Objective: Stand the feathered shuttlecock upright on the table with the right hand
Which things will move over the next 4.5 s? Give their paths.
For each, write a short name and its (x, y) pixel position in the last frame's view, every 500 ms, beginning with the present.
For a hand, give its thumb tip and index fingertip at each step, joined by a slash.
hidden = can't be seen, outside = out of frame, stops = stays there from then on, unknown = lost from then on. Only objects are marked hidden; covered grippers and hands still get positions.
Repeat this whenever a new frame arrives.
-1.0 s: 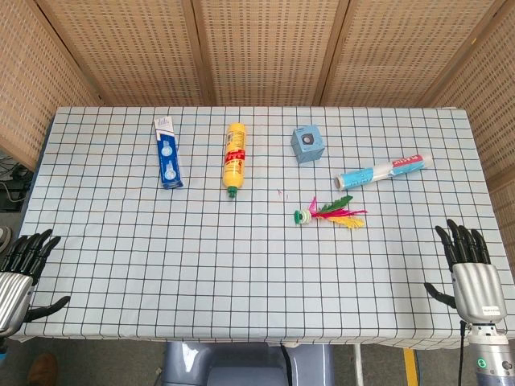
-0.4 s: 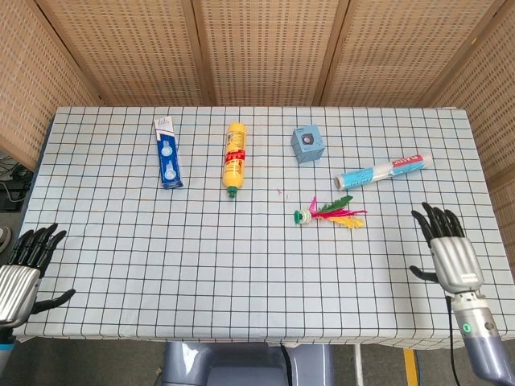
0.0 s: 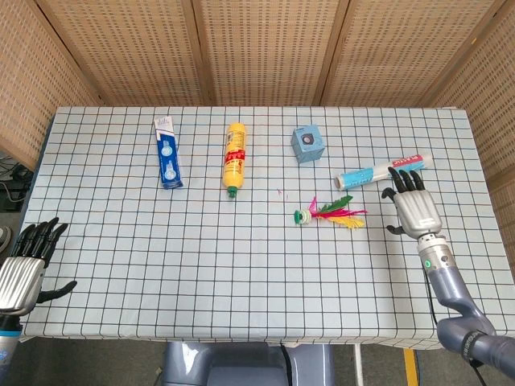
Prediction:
colorful feathered shuttlecock: (331, 214) (331, 214) (331, 214) (331, 214) (327, 211) (342, 206) (329, 214) (334, 232) stops
right robot hand: (387, 227)/(382, 197) (361, 219)/(357, 205) (358, 217)/(356, 209) (356, 216)/(355, 211) (350, 209)/(350, 205) (346, 197)/(343, 193) (336, 208)/(333, 203) (331, 224)/(327, 220) (326, 233)/(307, 209) (389, 257)/(383, 202)

